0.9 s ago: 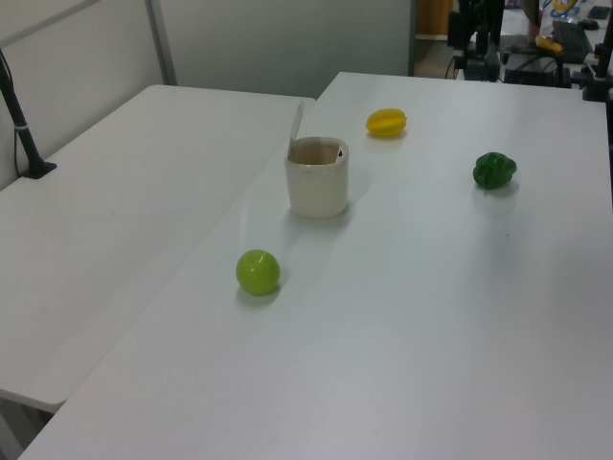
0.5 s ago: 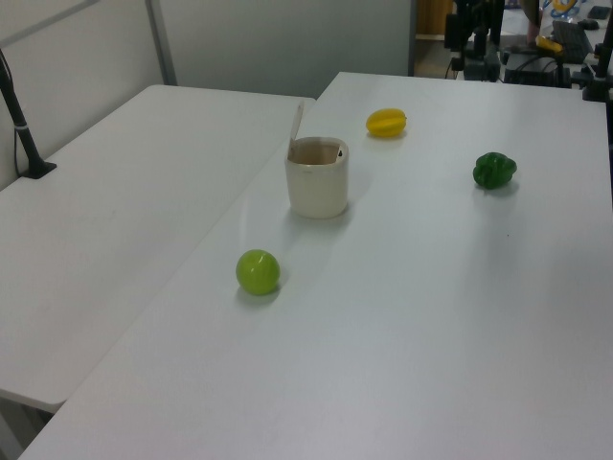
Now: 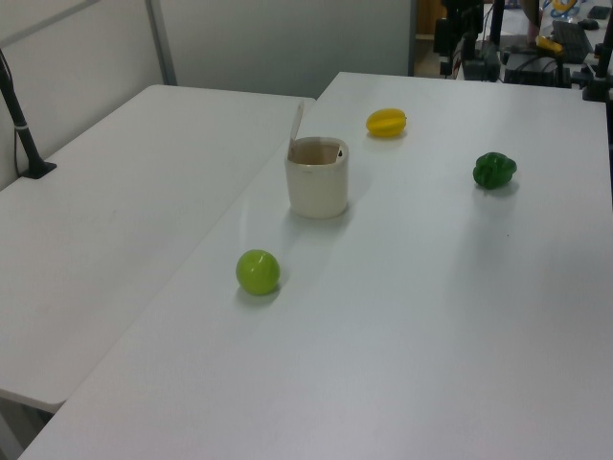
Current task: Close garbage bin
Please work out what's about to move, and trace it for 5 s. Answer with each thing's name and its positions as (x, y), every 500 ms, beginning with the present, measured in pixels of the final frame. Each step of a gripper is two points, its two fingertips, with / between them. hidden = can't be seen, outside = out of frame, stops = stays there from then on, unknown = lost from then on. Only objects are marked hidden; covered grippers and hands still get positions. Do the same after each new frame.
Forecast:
white garbage bin lid: (296, 129) (296, 129) (296, 129) (296, 129) (296, 129) (296, 129) (297, 129) (299, 129) (303, 132) (311, 144) (316, 150)
gripper: (468, 60)/(447, 75) (443, 64)/(433, 69) (402, 49)/(402, 49) (354, 32)/(354, 32) (314, 52)/(314, 52) (299, 82)/(298, 82) (295, 89)/(295, 89) (295, 98)/(295, 98) (301, 111)/(300, 112) (319, 139)/(319, 140) (327, 148)/(327, 148)

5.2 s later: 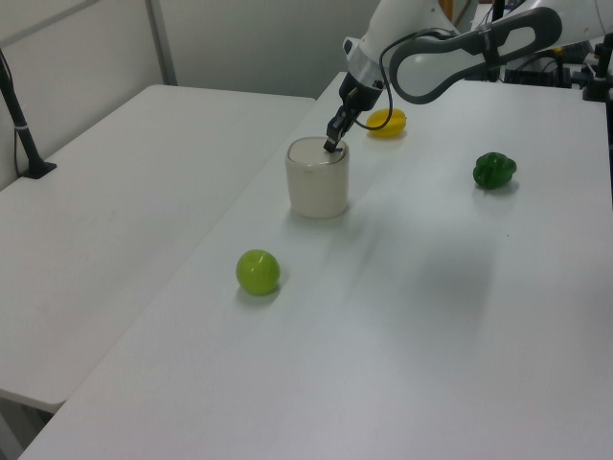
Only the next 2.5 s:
gripper: (328, 149)/(328, 149) (329, 151)/(329, 151) (333, 147)/(333, 147) (393, 118)/(388, 120) (457, 82)/(435, 97) (463, 70)/(440, 86)

